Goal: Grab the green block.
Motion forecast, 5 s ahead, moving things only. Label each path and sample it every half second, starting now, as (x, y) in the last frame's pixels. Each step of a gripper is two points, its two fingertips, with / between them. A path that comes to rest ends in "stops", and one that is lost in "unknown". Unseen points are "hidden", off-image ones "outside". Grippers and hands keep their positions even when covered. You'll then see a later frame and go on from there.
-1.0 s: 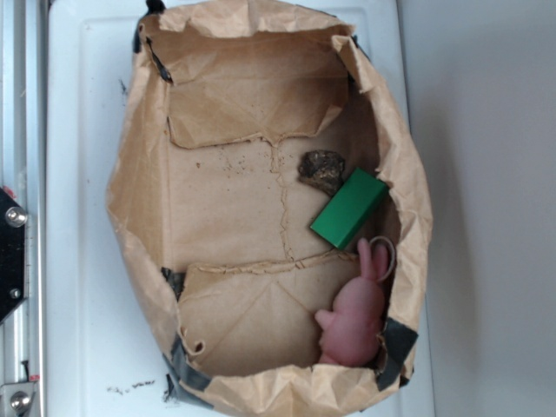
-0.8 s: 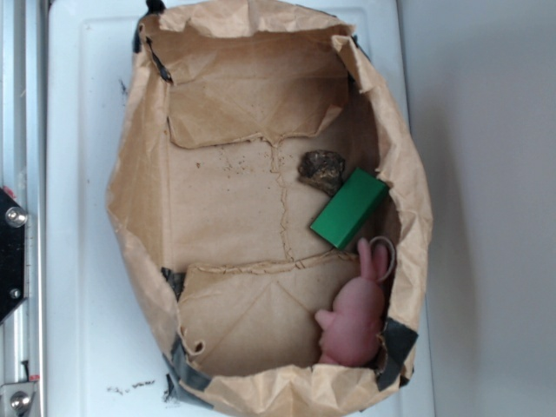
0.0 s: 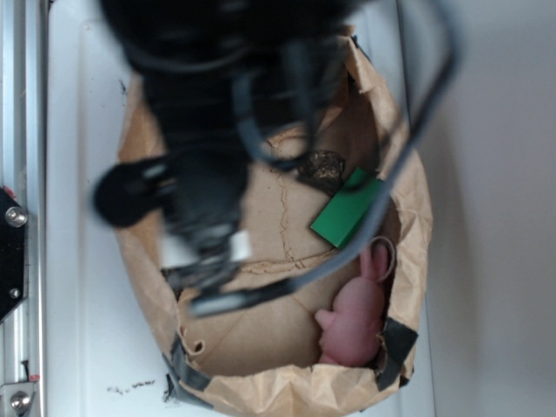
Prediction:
black robot gripper: (217, 126)/(213, 236) (264, 119)/(267, 217) (274, 116)/(278, 211) (279, 131)/(306, 219) (287, 156)/(327, 228) (293, 158)/(339, 220) (292, 160)/(339, 217) (284, 174)/(330, 226) (297, 181)/(342, 232) (316, 188)/(360, 238) (326, 195)/(369, 245)

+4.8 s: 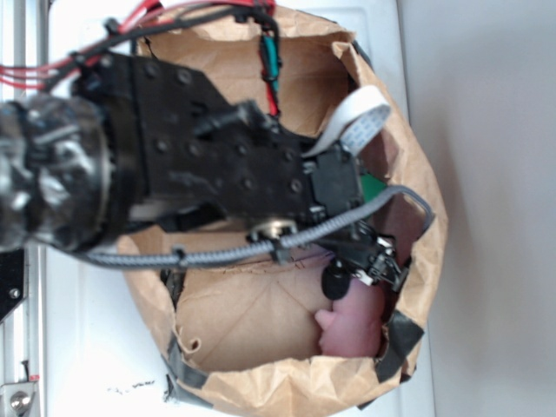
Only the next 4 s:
green block: (349, 208) hidden hidden hidden hidden (356, 205) (352, 217) (344, 199) (310, 174)
pink toy rabbit: (354, 313) (354, 313) (356, 313) (358, 313) (360, 312) (356, 311) (343, 308) (336, 305) (335, 305)
black robot gripper: (323, 198)/(367, 248) (330, 191)/(372, 240) (334, 187)/(372, 236) (339, 189)/(371, 233) (343, 190)/(370, 230) (343, 185)/(370, 227) (338, 192)/(367, 242) (330, 170)/(359, 229) (301, 142)/(319, 206)

